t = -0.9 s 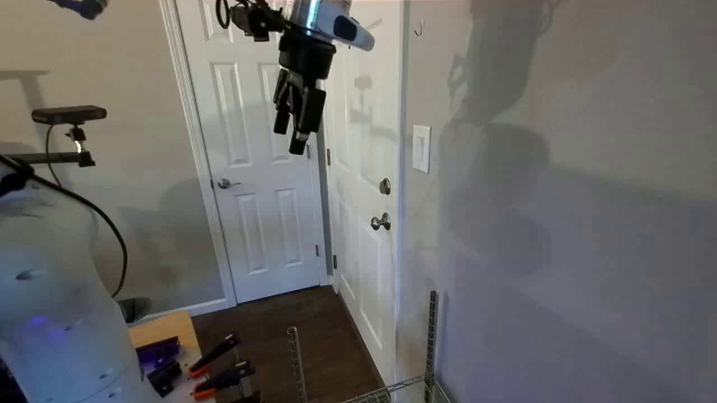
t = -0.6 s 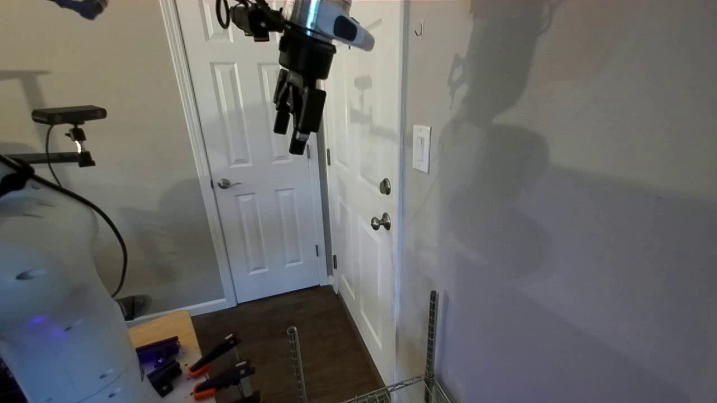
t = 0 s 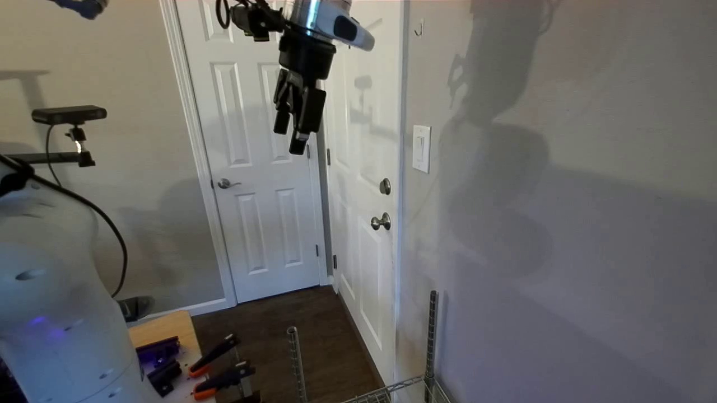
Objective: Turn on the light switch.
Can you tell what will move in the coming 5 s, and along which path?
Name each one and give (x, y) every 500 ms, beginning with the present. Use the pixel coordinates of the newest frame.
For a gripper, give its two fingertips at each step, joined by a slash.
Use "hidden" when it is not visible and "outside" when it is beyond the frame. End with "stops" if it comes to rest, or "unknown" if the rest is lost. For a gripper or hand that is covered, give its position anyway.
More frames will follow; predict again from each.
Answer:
gripper: (295, 153)/(281, 135) (305, 172)/(289, 155) (354, 195)/(332, 181) (380, 201)/(356, 189) (391, 199)/(366, 189) (393, 188)/(369, 180) (396, 181)/(373, 174) (392, 186)/(369, 178) (403, 177)/(382, 167) (394, 167)/(376, 157) (395, 163)/(379, 154)

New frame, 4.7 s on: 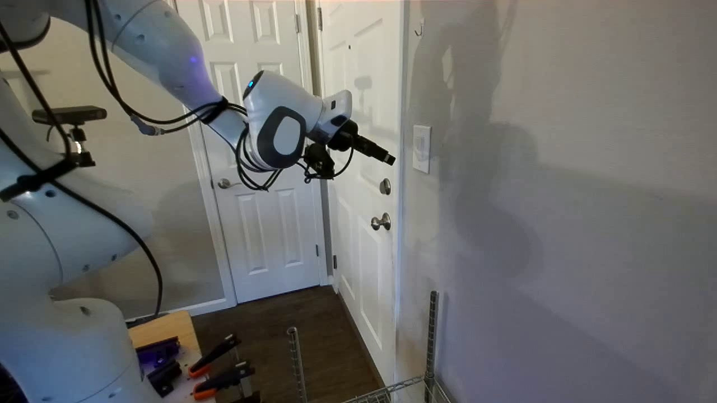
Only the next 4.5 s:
gripper: (392, 161)/(375, 152) (397, 164)/(383, 156) (413, 155)/(400, 146) (430, 154)/(416, 146) (433, 152)/(419, 145) (425, 151)/(412, 144) (430, 149)/(417, 142) (434, 147)/(421, 142) (433, 151)/(421, 145) (395, 173)/(385, 162)

